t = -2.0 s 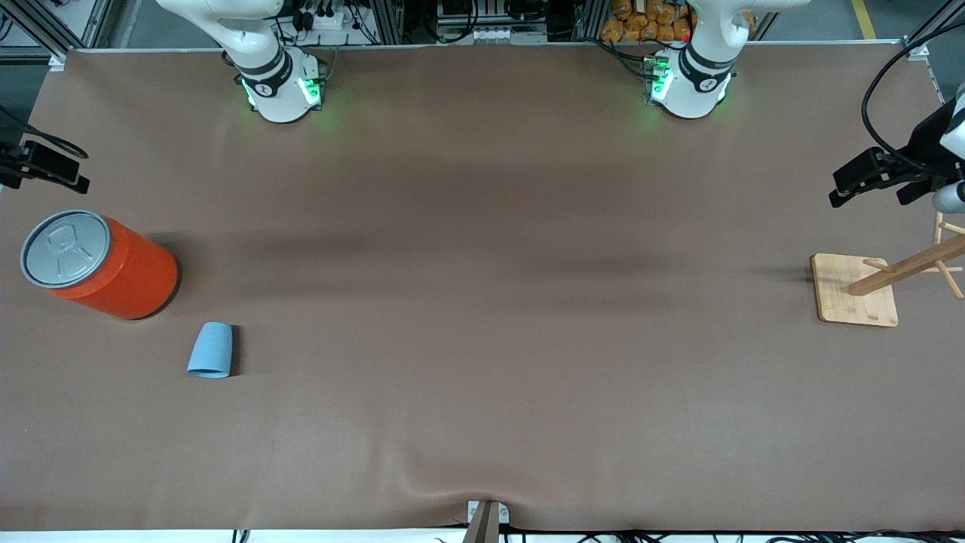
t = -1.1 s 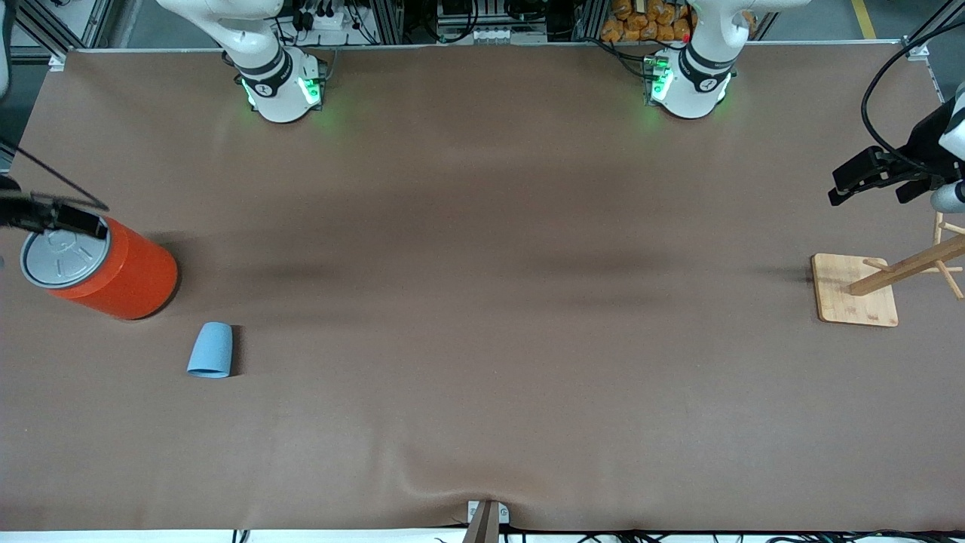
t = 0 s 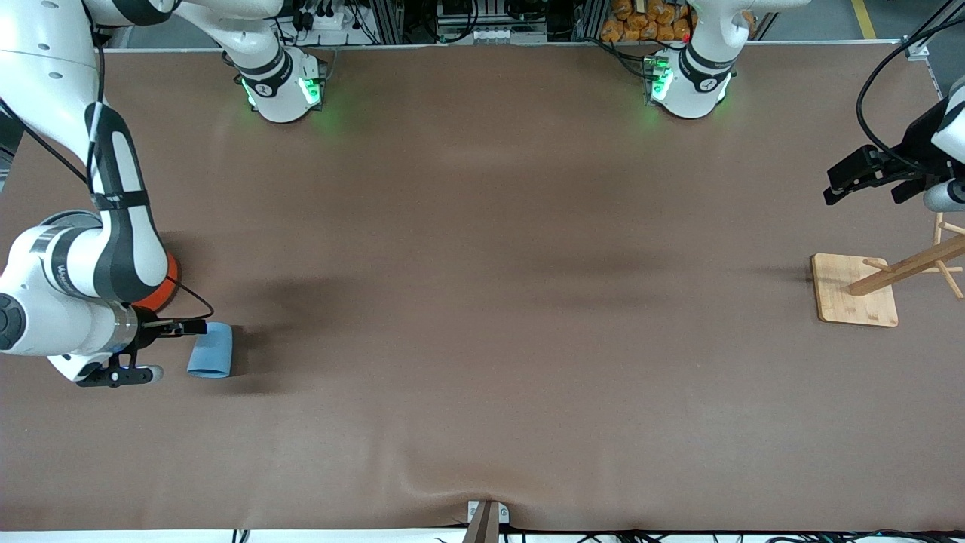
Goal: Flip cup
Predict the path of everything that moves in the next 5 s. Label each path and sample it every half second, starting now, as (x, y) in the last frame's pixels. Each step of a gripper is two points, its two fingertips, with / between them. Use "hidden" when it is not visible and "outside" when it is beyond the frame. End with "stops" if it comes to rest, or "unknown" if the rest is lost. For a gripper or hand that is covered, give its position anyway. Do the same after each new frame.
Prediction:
blue cup: (213, 350) (218, 351) (223, 351) (225, 356) (245, 360) (333, 338) (430, 313) (452, 301) stops
robot's left gripper: (829, 201)/(891, 198) (829, 201)/(892, 198) (829, 200)/(892, 198) (824, 199)/(887, 197) (825, 199)/(888, 197) (825, 199)/(888, 197) (824, 200)/(886, 198) (809, 207)/(870, 205) (775, 217)/(832, 218) (719, 225)/(768, 230) (646, 243)/(681, 248)
robot's right gripper: (158, 331)/(201, 329) (171, 341)/(210, 334) (199, 340)/(237, 333) (201, 352)/(239, 343) (221, 360)/(250, 343) (287, 370)/(304, 339) (412, 335)/(416, 302) (457, 309)/(457, 278) (457, 312)/(455, 275) (449, 302)/(451, 262) (363, 301)/(380, 256)

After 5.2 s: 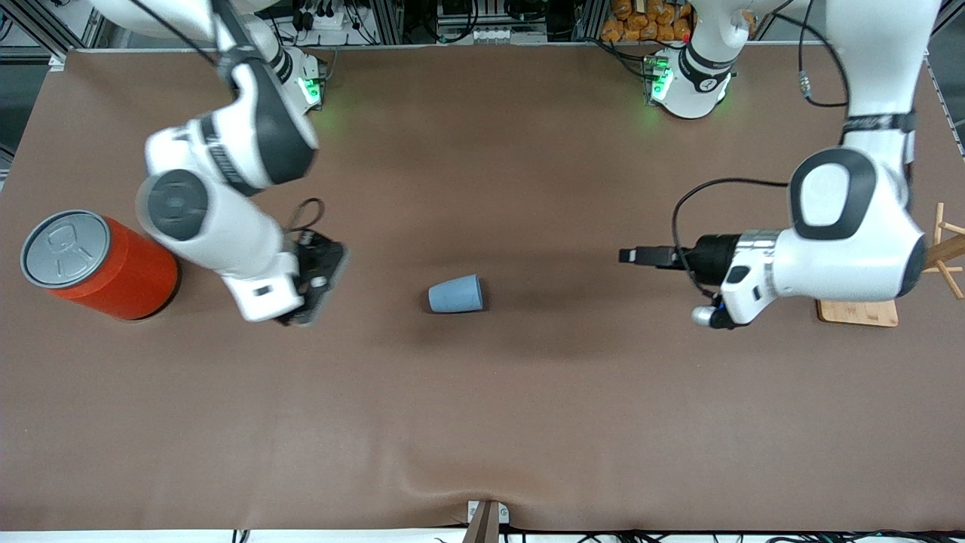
blue cup: (457, 296) (457, 296) (457, 296) (457, 296) (457, 296) (457, 297) (461, 297) (469, 295) (503, 291) (576, 284) (618, 278)
robot's left gripper: (619, 257)/(649, 259) (537, 275)/(566, 276) (492, 282)/(518, 283) (475, 293)/(496, 290) (460, 290)/(481, 286) (461, 291)/(474, 290) (460, 296)/(461, 296) (465, 297)/(467, 297) (494, 291)/(496, 292) (566, 277)/(568, 277) (633, 260)/(636, 260)
robot's right gripper: (301, 310)/(326, 264) (171, 297)/(215, 260) (80, 243)/(141, 224) (43, 221)/(101, 214) (56, 212)/(113, 204) (86, 210)/(142, 204) (72, 195)/(129, 196) (37, 173)/(99, 173) (32, 159)/(96, 157) (25, 168)/(90, 165) (27, 166)/(91, 163)

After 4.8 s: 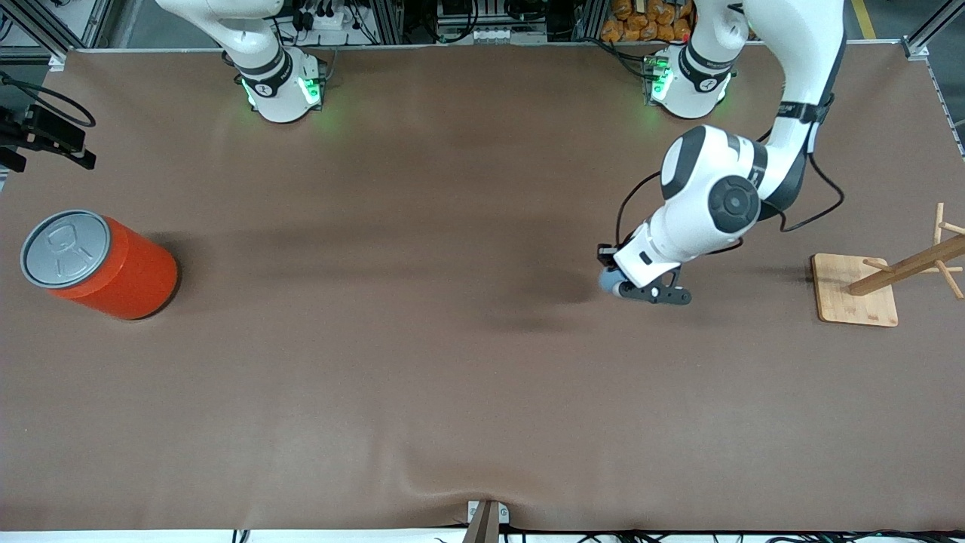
blue cup: (618, 278) hidden (706, 281) stops
robot's left gripper: (608, 268)/(610, 268) (666, 265)/(669, 266) (698, 271)/(701, 271) (688, 277)/(696, 278) (673, 278)/(711, 282) (685, 283)/(732, 287) (707, 294)/(759, 297) (751, 266)/(808, 266) (790, 168)/(854, 168) (786, 177)/(850, 178) (796, 200)/(859, 199)

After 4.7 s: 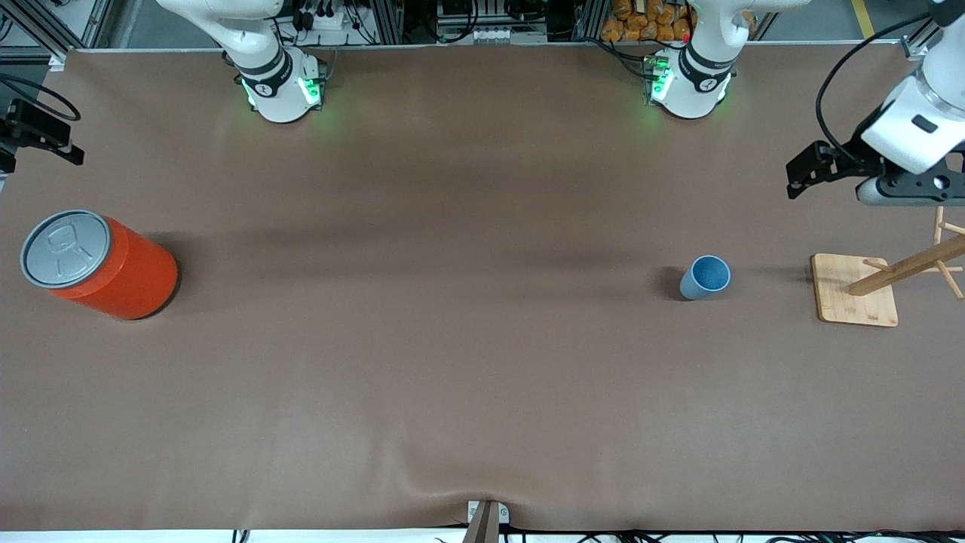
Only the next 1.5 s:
robot's left gripper: (791, 194)/(854, 194) (808, 199)/(871, 198) (843, 181)/(907, 178) (843, 181)/(907, 178)

